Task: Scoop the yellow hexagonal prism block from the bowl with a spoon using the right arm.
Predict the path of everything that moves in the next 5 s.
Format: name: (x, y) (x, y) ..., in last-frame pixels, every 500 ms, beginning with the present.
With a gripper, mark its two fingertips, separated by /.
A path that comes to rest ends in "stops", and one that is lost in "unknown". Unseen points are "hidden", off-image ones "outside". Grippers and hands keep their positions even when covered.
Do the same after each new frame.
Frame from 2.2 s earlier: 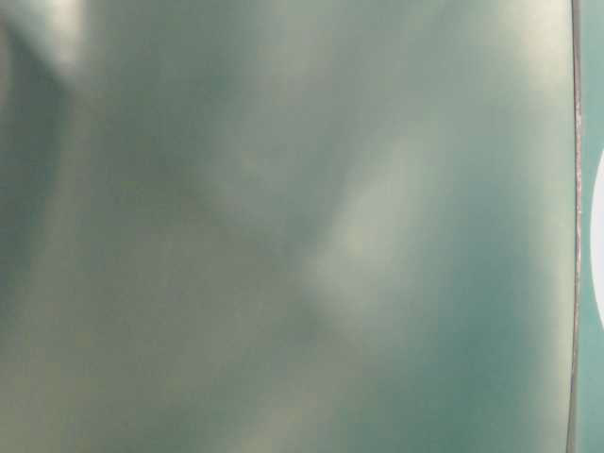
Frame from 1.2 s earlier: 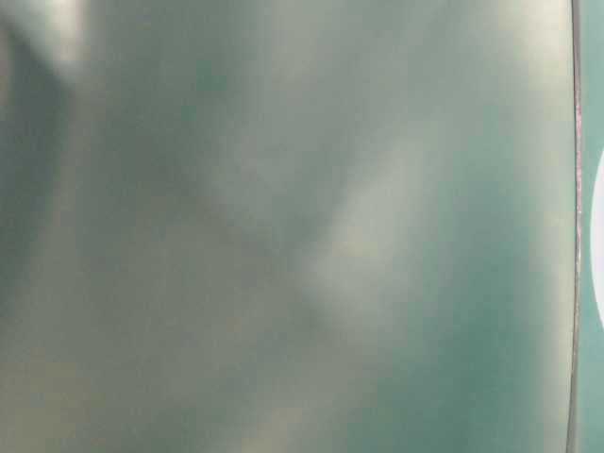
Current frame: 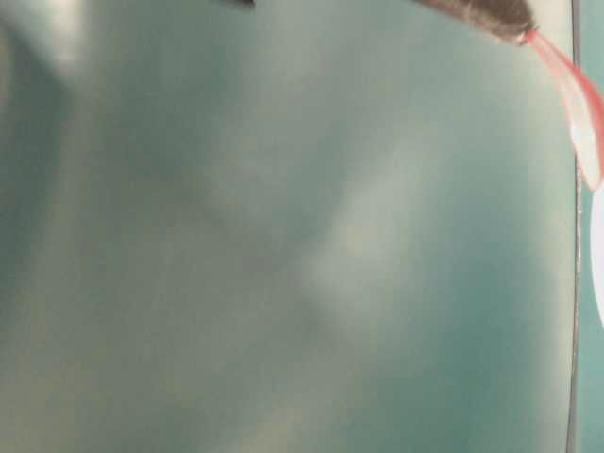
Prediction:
red spoon: (557, 68) (572, 91) (588, 106) (600, 112) (600, 144) (600, 177) (586, 198) (489, 204) (427, 183) (422, 185) (418, 187)
yellow hexagonal block: hidden hidden hidden hidden hidden hidden hidden (501, 288) (431, 264) (425, 267) (420, 269)
robot gripper: (530, 32)/(522, 40) (561, 79)/(555, 86) (585, 102)/(580, 109) (602, 115)/(602, 119) (602, 152)/(602, 153) (602, 188)/(602, 186) (584, 197)/(586, 192) (473, 182)/(480, 176) (404, 155)/(416, 148) (399, 157)/(411, 150) (394, 159)/(407, 152)

